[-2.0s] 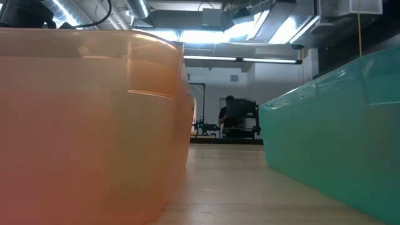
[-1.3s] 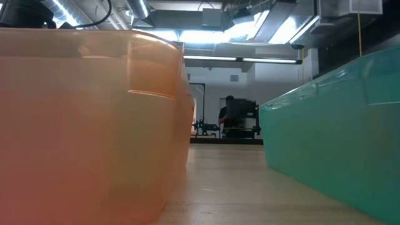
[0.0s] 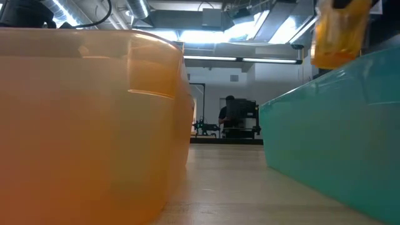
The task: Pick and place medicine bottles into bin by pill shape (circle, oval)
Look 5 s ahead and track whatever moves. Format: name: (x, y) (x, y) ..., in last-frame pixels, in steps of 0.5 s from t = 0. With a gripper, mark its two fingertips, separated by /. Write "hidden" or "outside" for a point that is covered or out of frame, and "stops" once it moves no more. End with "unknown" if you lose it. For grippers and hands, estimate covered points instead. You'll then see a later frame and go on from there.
amber medicine bottle: (341, 30) (340, 47) hidden hidden hidden hidden hidden hidden hidden hidden hidden
black robot gripper: (338, 8)/(335, 13) (330, 21)/(327, 27) (322, 103)/(311, 101) (323, 79)/(296, 51) (359, 29)/(325, 14) outside outside outside outside outside outside

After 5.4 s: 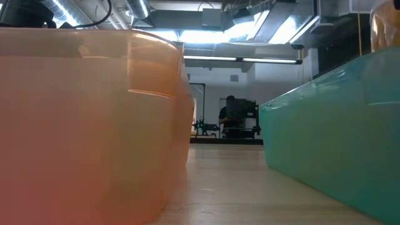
black robot gripper: (398, 9)/(391, 18) outside outside outside outside outside outside (306, 36)/(314, 19) (315, 54)/(320, 39) (310, 61)/(317, 42) (308, 56)/(313, 34)

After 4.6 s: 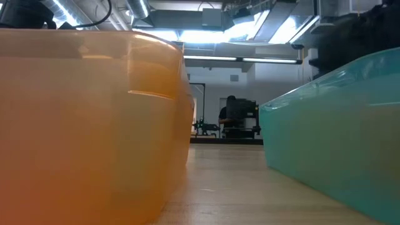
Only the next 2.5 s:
black robot gripper: (309, 62)/(316, 43) (308, 55)/(312, 32) stops

